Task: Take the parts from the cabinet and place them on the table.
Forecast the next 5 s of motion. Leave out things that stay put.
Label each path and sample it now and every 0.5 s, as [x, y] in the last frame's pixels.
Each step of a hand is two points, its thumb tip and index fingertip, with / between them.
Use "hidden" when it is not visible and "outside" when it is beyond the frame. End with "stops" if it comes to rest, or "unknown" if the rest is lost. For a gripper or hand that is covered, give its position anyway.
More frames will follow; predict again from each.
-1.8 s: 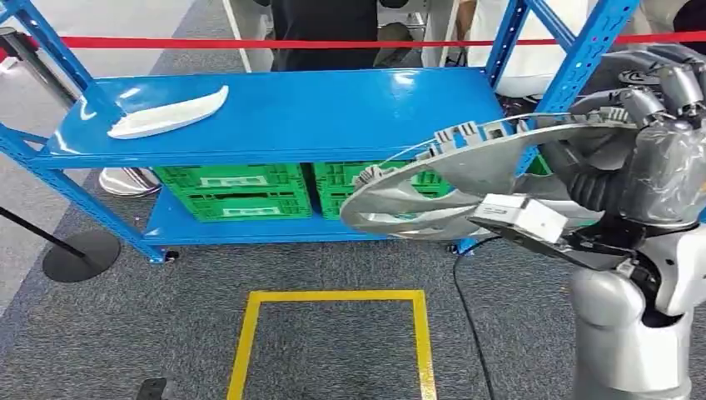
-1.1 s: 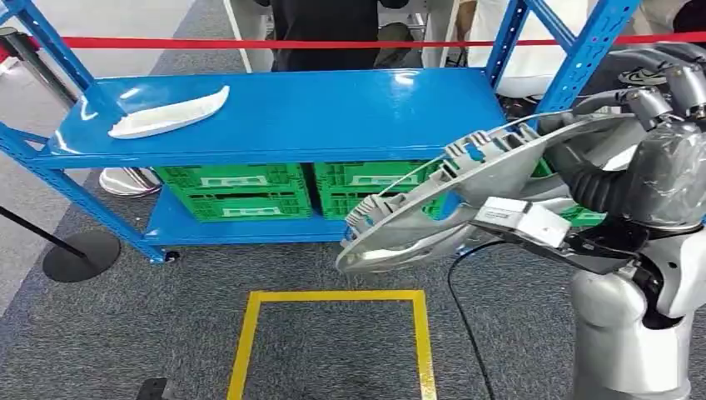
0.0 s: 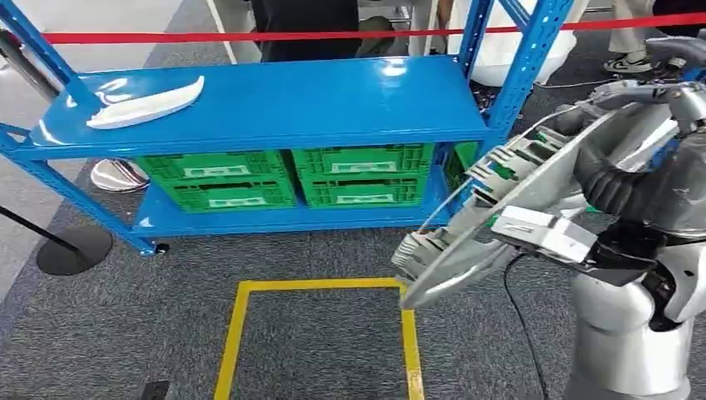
silver wheel hubcap: [529, 199] [516, 210] [569, 225] [562, 247] [558, 256] [568, 257] [566, 259] [562, 261] [566, 259] [568, 254] [570, 248]
right robot hand: [585, 144]/[596, 95] [604, 131]/[675, 122] [653, 119]/[704, 99] [658, 123]/[704, 132] [674, 122]/[704, 147] [680, 118]/[704, 149] [683, 118]/[704, 150] [682, 112]/[704, 149] [673, 105]/[704, 143] [672, 109]/[704, 141] [671, 113]/[704, 139]

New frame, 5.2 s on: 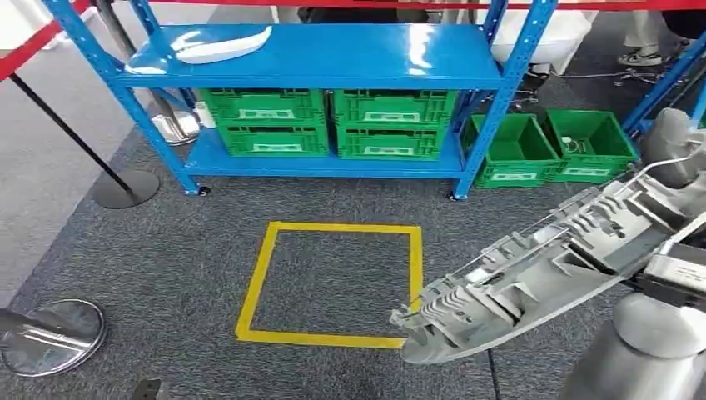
silver wheel hubcap: [571, 246] [573, 247] [572, 250] [580, 255] [589, 267] [598, 281] [609, 307] [619, 328] [626, 329] [633, 329] [637, 329]
right robot hand: [671, 115]/[704, 138] [654, 118]/[699, 140] [655, 121]/[700, 144] [661, 125]/[701, 150] [677, 136]/[703, 165] [691, 151]/[704, 183] [693, 182]/[704, 213] [694, 207]/[704, 238] outside outside outside

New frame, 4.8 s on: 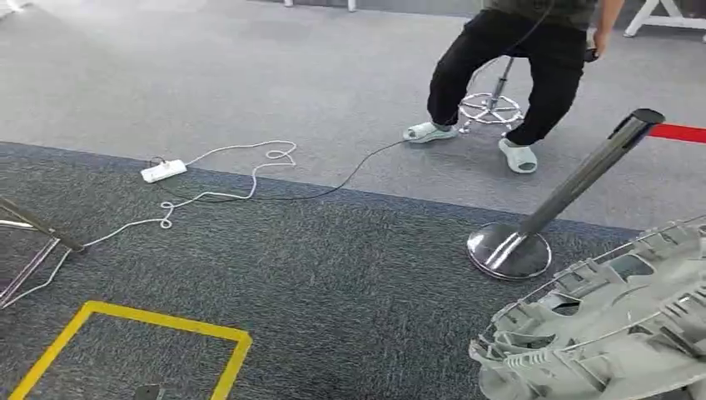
silver wheel hubcap: [637, 329] [637, 329] [633, 322] [627, 317] [623, 309] [620, 305] [621, 304] [617, 300] [624, 300] [628, 304] [627, 308]

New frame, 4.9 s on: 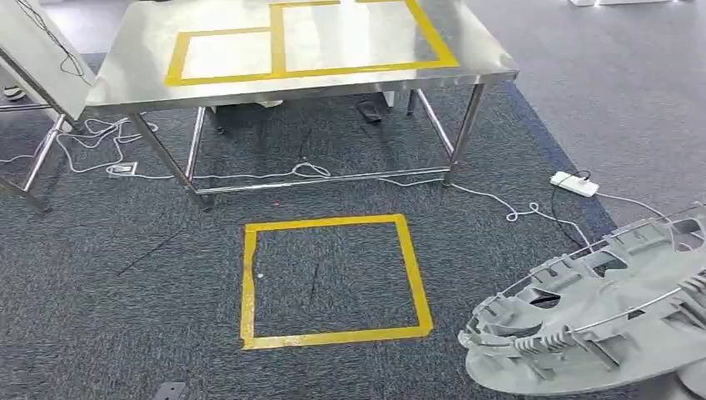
silver wheel hubcap: [627, 306] [631, 315] [644, 315] [654, 314] [655, 312] [655, 309] [655, 304] [656, 301] [665, 307] [673, 309] [688, 305]

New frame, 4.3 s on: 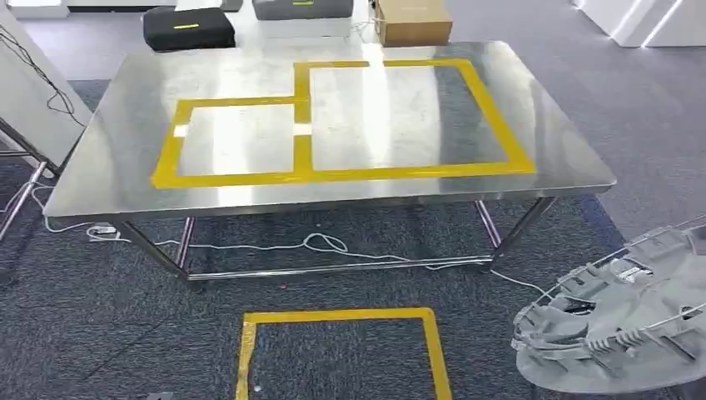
silver wheel hubcap: [667, 310] [682, 307] [697, 303] [700, 304] [703, 306] [704, 307] hidden [704, 188] [685, 180] [657, 182] [635, 185]

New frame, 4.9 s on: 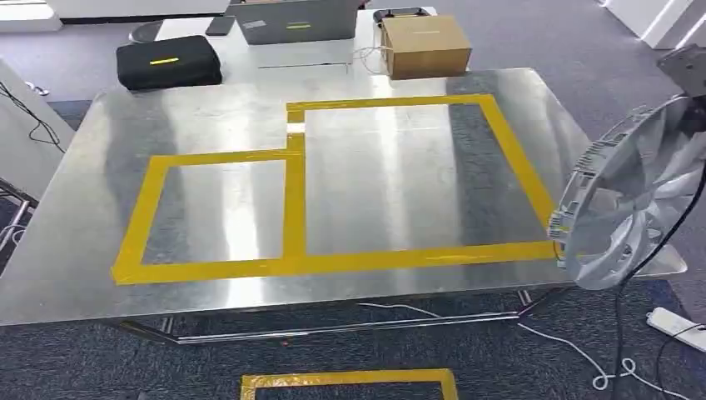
silver wheel hubcap: [637, 192] [627, 154] [618, 116] [609, 77] [598, 120] [569, 138] [564, 148] [523, 144] [468, 143] [427, 148] [395, 154]
right robot hand: outside outside outside [675, 28]/[695, 6] [656, 68]/[674, 40] [618, 97]/[635, 79] [623, 123]/[638, 106] [588, 139]/[608, 130] [532, 145]/[555, 142] [493, 149]/[514, 143] [460, 150]/[483, 143]

